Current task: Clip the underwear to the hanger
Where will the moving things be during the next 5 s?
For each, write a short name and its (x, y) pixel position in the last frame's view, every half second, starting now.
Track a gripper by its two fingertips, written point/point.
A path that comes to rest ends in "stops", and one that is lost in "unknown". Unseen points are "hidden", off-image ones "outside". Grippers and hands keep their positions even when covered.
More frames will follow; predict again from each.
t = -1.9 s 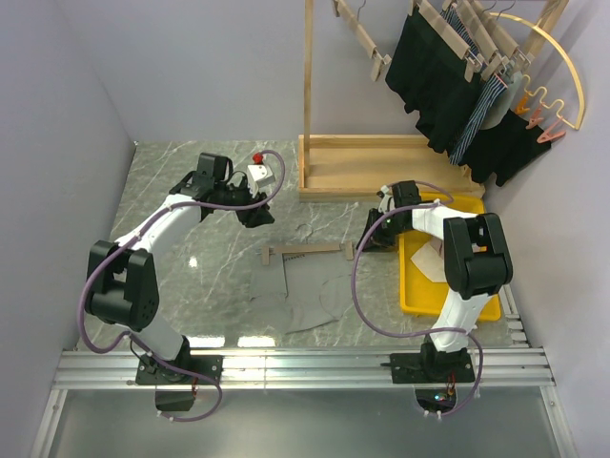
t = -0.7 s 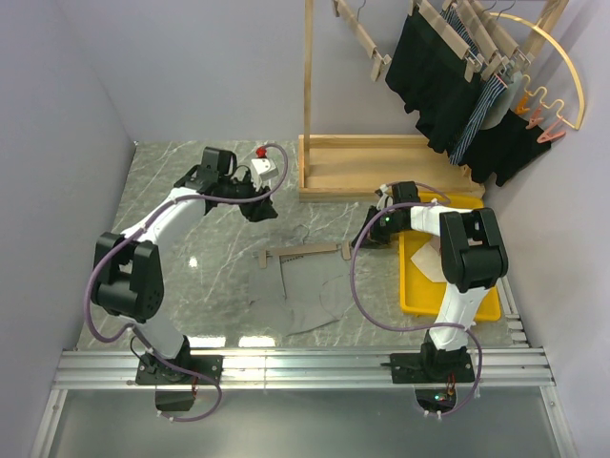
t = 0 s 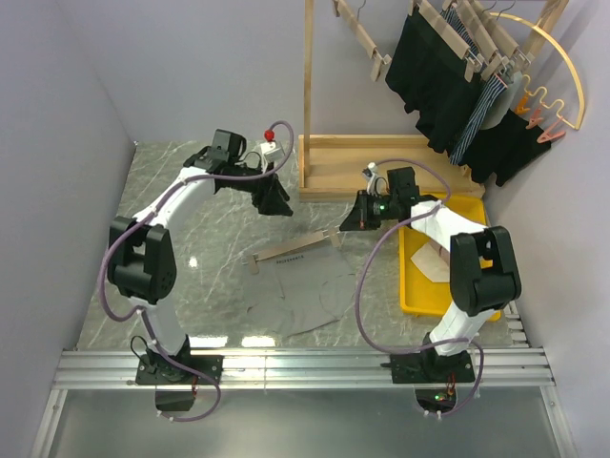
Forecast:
wooden clip hanger: (295, 246) (288, 250) (284, 253) (283, 253) (282, 255) (280, 258) (278, 259) (277, 260) (275, 260) stops
grey underwear: (300, 289) (300, 292) (299, 293) (298, 293) (297, 295) (294, 298) (291, 300) (288, 300) stops
robot's left gripper: (289, 199)/(293, 213) (309, 216)/(308, 227) (315, 225)/(314, 234) (323, 225)/(321, 233) (322, 230)/(322, 233) (321, 234)/(321, 234) (319, 236)/(319, 236) (317, 236)/(317, 236) (316, 236)/(316, 236) stops
robot's right gripper: (340, 228)/(340, 228) (332, 226)/(332, 226) (328, 226)/(328, 226) (327, 225)/(327, 225) (327, 226)/(327, 226) (326, 229)/(327, 229) (345, 225)/(351, 226) (317, 244)/(327, 243) (305, 241)/(316, 239) (302, 240)/(309, 238) (298, 241)/(310, 237)

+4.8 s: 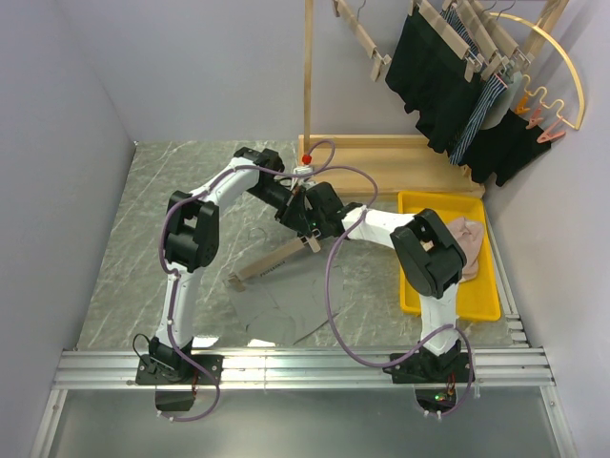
robot's right gripper: (299, 241)/(310, 237) (302, 244)/(310, 240) (303, 243)/(311, 239) (304, 242)/(311, 239) (305, 241)/(305, 241) (316, 254)/(316, 254) (322, 253)/(322, 253) (321, 246)/(321, 246) (318, 240)/(318, 240) (317, 240)/(317, 240) (314, 234)/(314, 234)

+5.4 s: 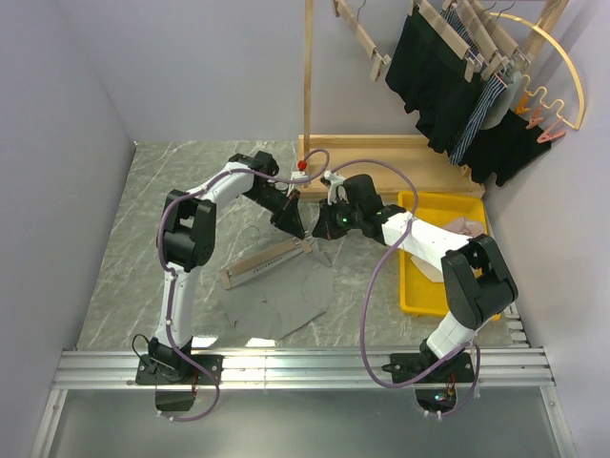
wooden clip hanger: (265, 257) (268, 252) (269, 250) (271, 258) (271, 259) (272, 259) (272, 260) (272, 260) (272, 257) (275, 250) (286, 235)
grey underwear: (276, 291) (279, 288) (276, 283) (273, 291) (273, 291) (273, 291) (273, 291) (273, 291) (273, 290) (276, 286) (286, 272)
robot's left gripper: (305, 236)/(305, 237) (304, 228)/(304, 235) (300, 224)/(301, 231) (267, 209)/(273, 219) (254, 238)/(259, 249) (260, 242)/(263, 255) (260, 252)/(262, 264) (260, 254)/(262, 266) (261, 254)/(262, 265) (262, 245)/(263, 253) (275, 227)/(275, 236)
robot's right gripper: (314, 233)/(314, 233) (314, 233)/(314, 233) (314, 234)/(314, 234) (315, 258)/(322, 255) (317, 251)/(333, 245) (332, 235)/(349, 232) (330, 229)/(345, 225) (330, 229)/(346, 226) (329, 229)/(346, 226) (326, 223)/(341, 220) (319, 201)/(330, 198)

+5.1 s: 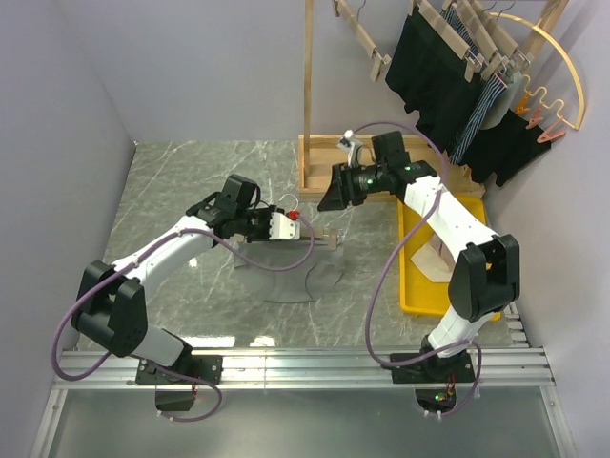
wooden clip hanger: (289, 232) (299, 236) (306, 238) (310, 238) (310, 237) (323, 221) (362, 166) (403, 103) (411, 56) (421, 28) (426, 19)
grey underwear: (288, 269) (292, 268) (297, 267) (304, 269) (309, 270) (322, 260) (360, 207) (399, 141) (403, 92) (405, 59) (404, 48)
robot's left gripper: (277, 225)/(277, 234) (289, 221)/(288, 230) (294, 223)/(292, 232) (296, 222)/(295, 231) (297, 224)/(295, 233) (296, 200)/(296, 230) (279, 148)/(294, 181) (284, 172)/(299, 199) (282, 183)/(297, 209) (279, 184)/(294, 211) (274, 185)/(290, 212)
robot's right gripper: (318, 209)/(327, 206) (313, 232)/(321, 227) (320, 235)/(328, 229) (323, 238)/(326, 235) (324, 239)/(325, 238) (331, 231)/(333, 230) (374, 188)/(376, 187) (415, 118)/(418, 118) (416, 80)/(419, 79) (426, 44)/(429, 44) (424, 38)/(427, 38)

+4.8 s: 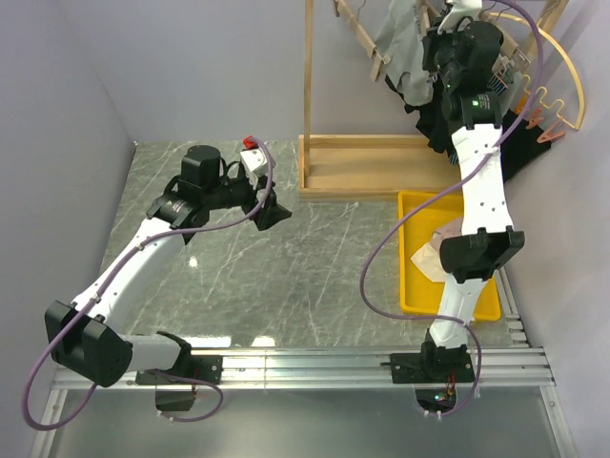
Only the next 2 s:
grey underwear: (404, 51) (403, 46) (409, 64) (414, 79) (417, 75)
robot's left gripper: (275, 185)/(291, 212) (272, 186)/(289, 213) (269, 188)/(286, 214) (257, 188)/(278, 206) (236, 185)/(262, 191)
robot's right gripper: (426, 38)/(429, 37) (425, 34)/(428, 33) (413, 36)/(439, 32) (427, 33)/(470, 26) (404, 132)/(440, 117)

